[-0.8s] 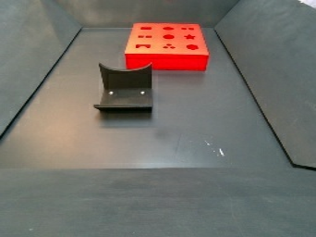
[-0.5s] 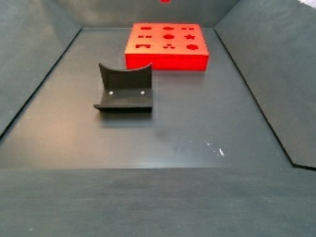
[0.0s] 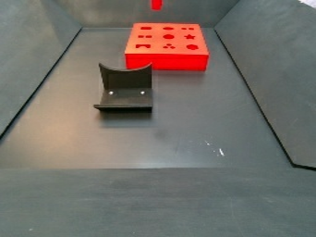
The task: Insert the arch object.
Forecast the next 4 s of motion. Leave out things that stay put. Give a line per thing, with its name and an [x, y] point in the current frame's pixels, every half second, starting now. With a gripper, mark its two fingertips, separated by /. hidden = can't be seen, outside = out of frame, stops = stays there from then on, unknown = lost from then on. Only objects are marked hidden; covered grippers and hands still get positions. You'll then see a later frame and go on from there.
red arch peg: [157, 4] [153, 7] [147, 12] [141, 17] [141, 20] [144, 22] [141, 24] [142, 26] [143, 31]
robot gripper: outside outside outside outside outside outside [137, 2]/[138, 0] [140, 10]/[141, 8] [141, 21]/[142, 18]

